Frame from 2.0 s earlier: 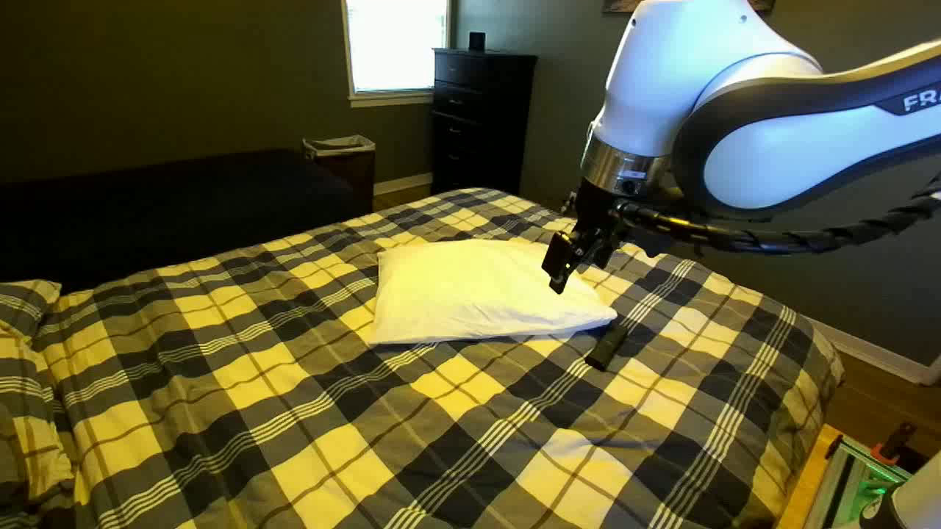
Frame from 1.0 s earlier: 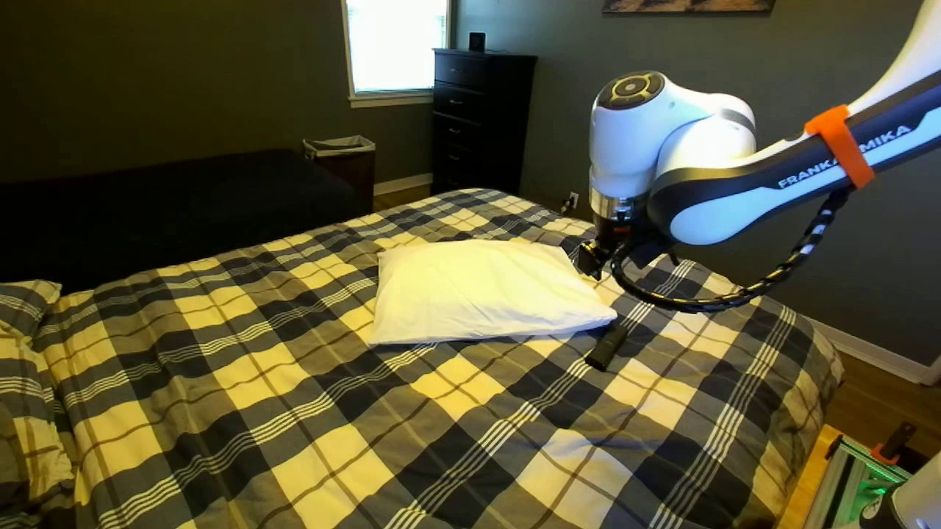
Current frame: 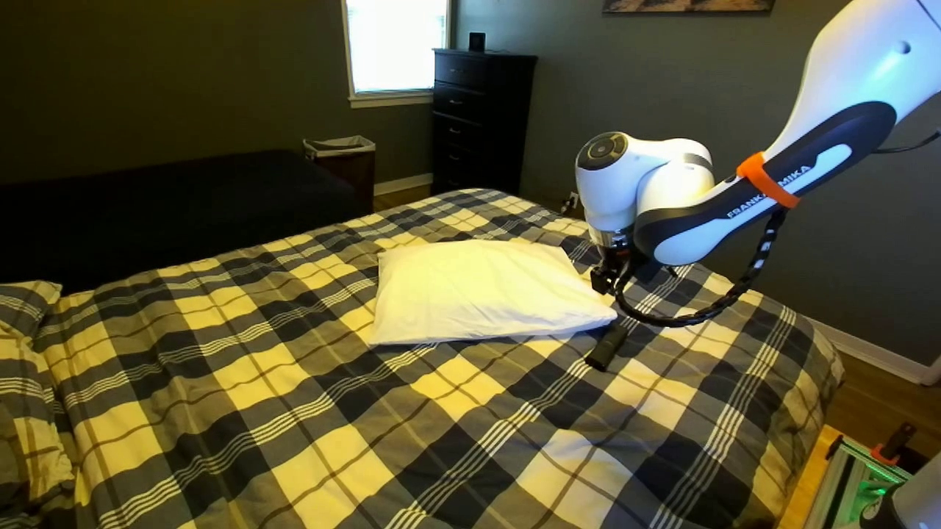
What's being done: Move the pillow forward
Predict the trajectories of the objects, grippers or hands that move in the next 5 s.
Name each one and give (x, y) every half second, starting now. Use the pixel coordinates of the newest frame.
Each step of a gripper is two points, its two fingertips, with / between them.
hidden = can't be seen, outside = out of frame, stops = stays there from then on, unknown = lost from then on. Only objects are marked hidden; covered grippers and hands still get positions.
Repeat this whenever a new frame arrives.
gripper: (637, 260)/(612, 291) (626, 258)/(613, 291) (606, 277)/(599, 308) (607, 289)/(601, 319) (596, 292)/(589, 320) (585, 301)/(577, 328) (579, 307)/(571, 329) (575, 313)/(572, 321) (577, 301)/(577, 303) (592, 282)/(591, 284) (619, 278)/(618, 280)

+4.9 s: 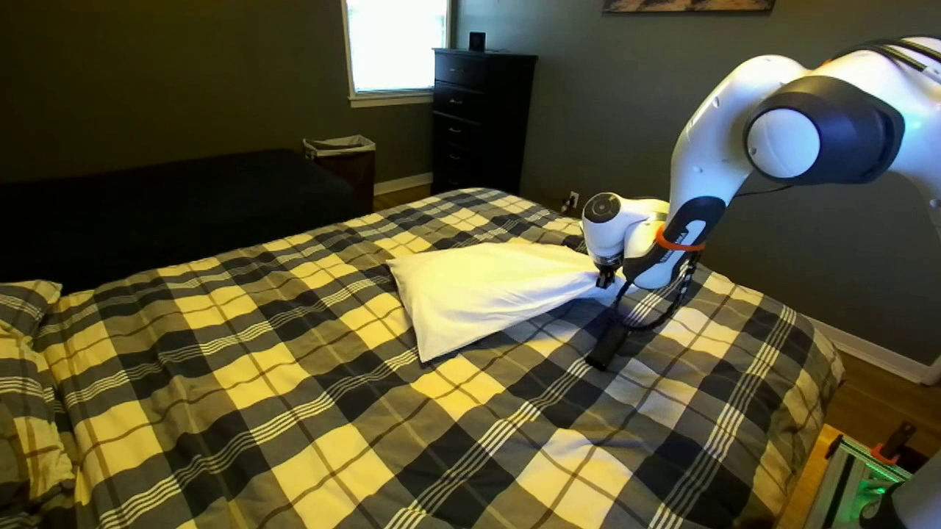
white pillow: (501, 295) (510, 298) (510, 298) (512, 298) (515, 298) (524, 300) (547, 306) (570, 311) (579, 314) (587, 318) (595, 321)
gripper: (611, 278)/(611, 280) (618, 279)/(617, 281) (617, 276)/(617, 278) (621, 261)/(621, 263) (626, 260)/(626, 263) (634, 266)/(634, 269) (663, 269)/(663, 271) (692, 275)/(692, 277) (706, 278)/(706, 281) (715, 284)/(715, 287) (726, 291)/(727, 293)

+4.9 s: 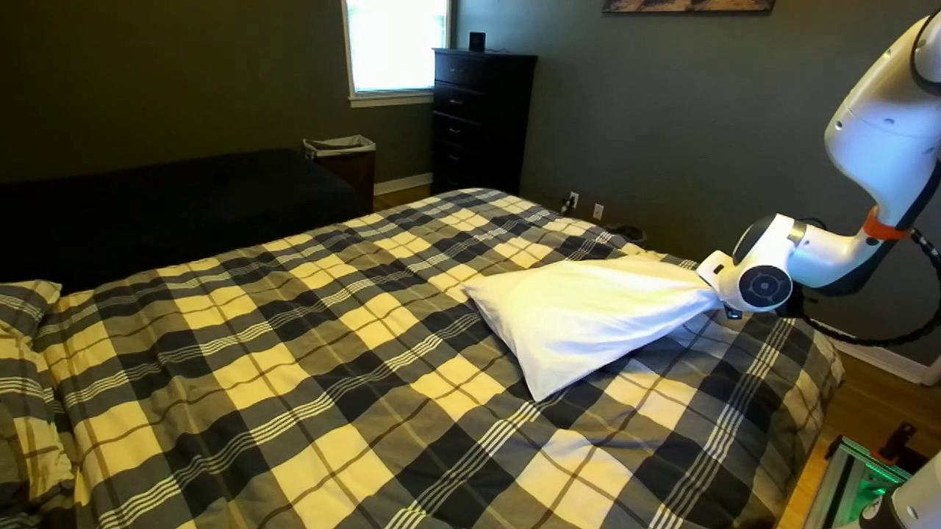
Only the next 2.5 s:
white pillow: (594, 320) (604, 325) (612, 328) stops
gripper: (724, 290)/(724, 292) (745, 288)/(745, 297) (752, 266)/(747, 294) (728, 265)/(719, 297) (707, 276)/(698, 305) (693, 278)/(685, 306)

